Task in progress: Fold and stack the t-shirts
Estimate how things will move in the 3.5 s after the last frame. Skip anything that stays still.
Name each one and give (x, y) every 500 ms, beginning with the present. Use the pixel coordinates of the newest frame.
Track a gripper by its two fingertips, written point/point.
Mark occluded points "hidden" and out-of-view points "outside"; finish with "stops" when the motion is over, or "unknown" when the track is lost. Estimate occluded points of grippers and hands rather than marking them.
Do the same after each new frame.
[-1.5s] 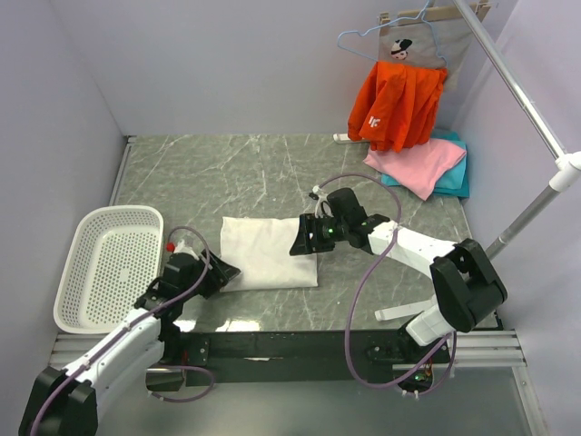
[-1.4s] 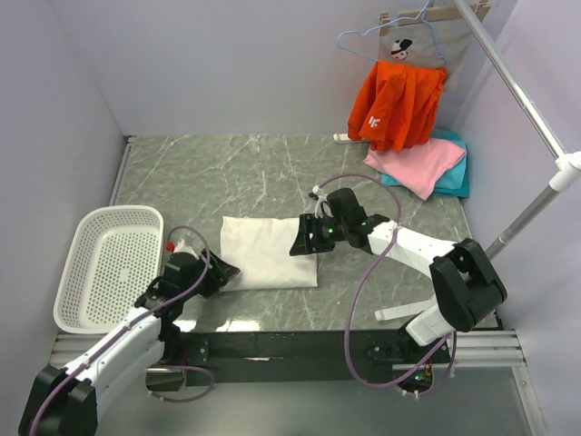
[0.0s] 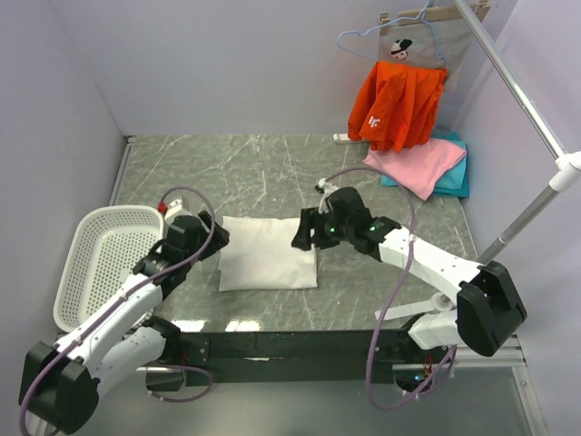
folded white t-shirt: (269, 253) (269, 253) (266, 254) (270, 248) (322, 200) (378, 152) (391, 156) (403, 160)
orange shirt: (398, 105) (398, 105) (398, 105) (398, 105) (402, 103) (408, 100) (411, 99) (414, 98)
light blue wire hanger: (398, 42) (398, 42) (398, 42) (398, 42) (401, 43) (407, 45) (412, 48) (417, 52)
robot's left gripper: (209, 244)/(227, 233) (210, 253)/(230, 243) (226, 243)/(243, 233) (236, 240)/(252, 230) (243, 226)/(261, 218) (249, 232)/(267, 224) (254, 234)/(271, 227) (243, 225)/(262, 218)
robot's right gripper: (293, 243)/(311, 240) (306, 246)/(325, 246) (289, 249)/(304, 251) (284, 252)/(284, 252) (346, 167)/(347, 167) (417, 148)/(418, 148) (432, 148)/(455, 162) (402, 140)/(430, 153)

